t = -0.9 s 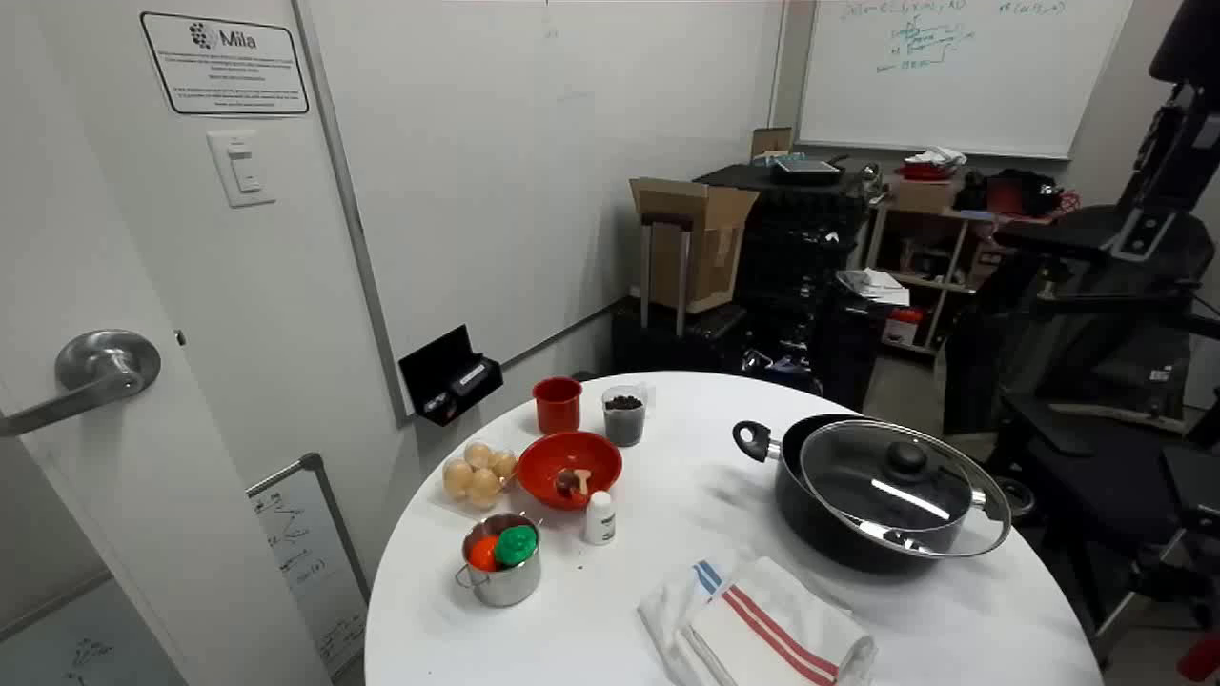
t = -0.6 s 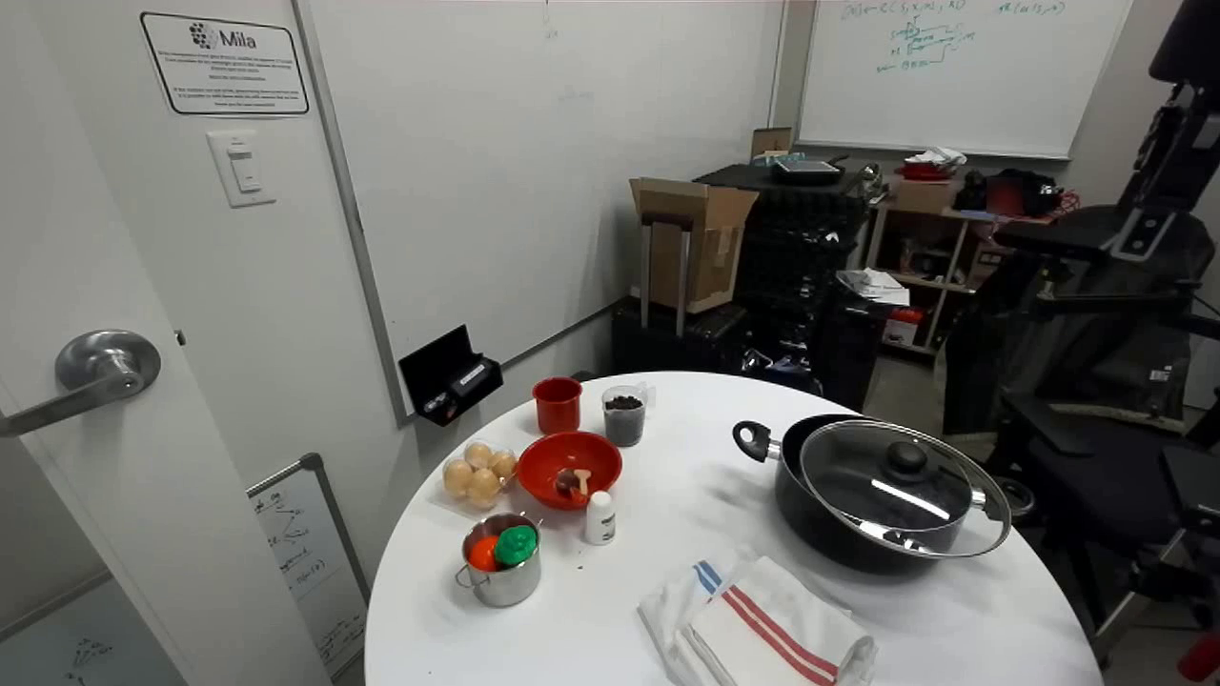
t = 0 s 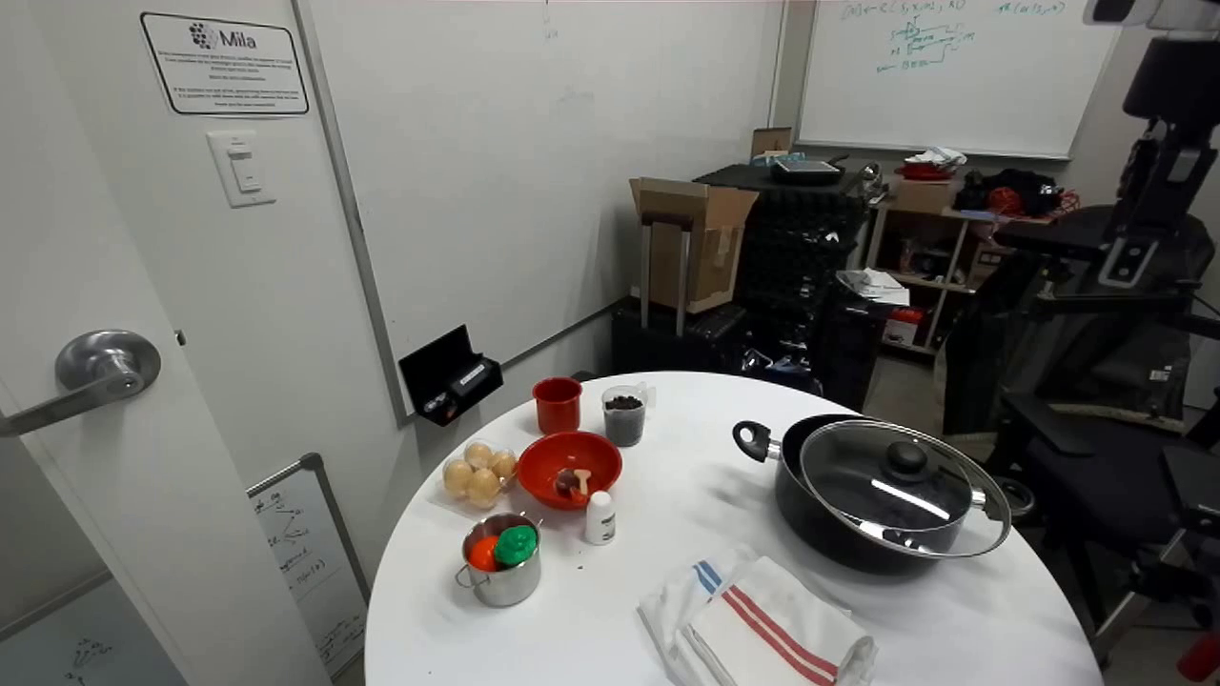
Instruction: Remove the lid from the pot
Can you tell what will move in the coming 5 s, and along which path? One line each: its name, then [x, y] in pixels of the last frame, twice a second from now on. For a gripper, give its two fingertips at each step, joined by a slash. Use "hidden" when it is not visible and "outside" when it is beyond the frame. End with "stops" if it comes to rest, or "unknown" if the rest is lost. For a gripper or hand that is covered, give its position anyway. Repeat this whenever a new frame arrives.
glass pot lid: [904, 488] [904, 488] [904, 488] [904, 488] [904, 487] [905, 485] [901, 479] [894, 471] [898, 452] [864, 452] [818, 482]
gripper: [1110, 240]/[1109, 279] [1036, 322]/[1036, 358] [967, 369]/[964, 399] [949, 404]/[940, 434] [931, 427]/[918, 457] [911, 440]/[896, 468] [895, 444]/[887, 459] [887, 439]/[878, 454] [891, 416]/[884, 431] [857, 402]/[857, 422] [792, 425]/[798, 451]

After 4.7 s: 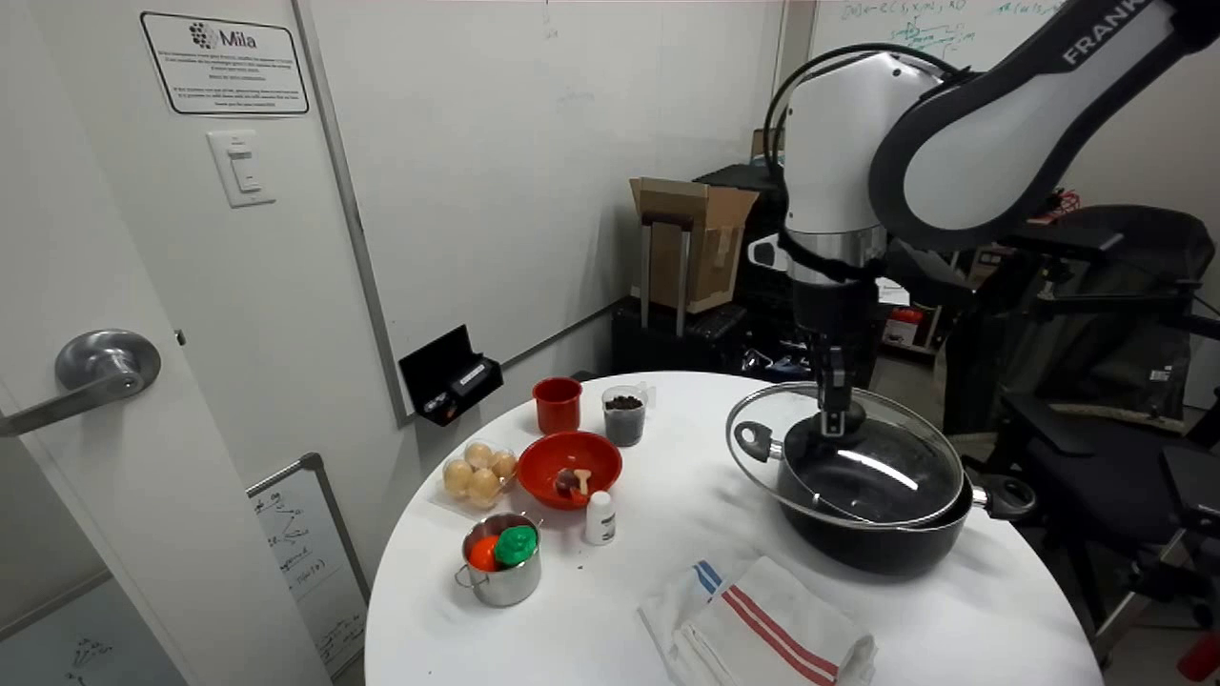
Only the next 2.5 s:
glass pot lid: [844, 454] [794, 508] [744, 562] [711, 602] [710, 609] [709, 612]
gripper: [827, 408]/[831, 430] [759, 449]/[767, 477] [701, 513]/[708, 546] [696, 563]/[703, 597] [687, 560]/[694, 597] [681, 518]/[700, 576]

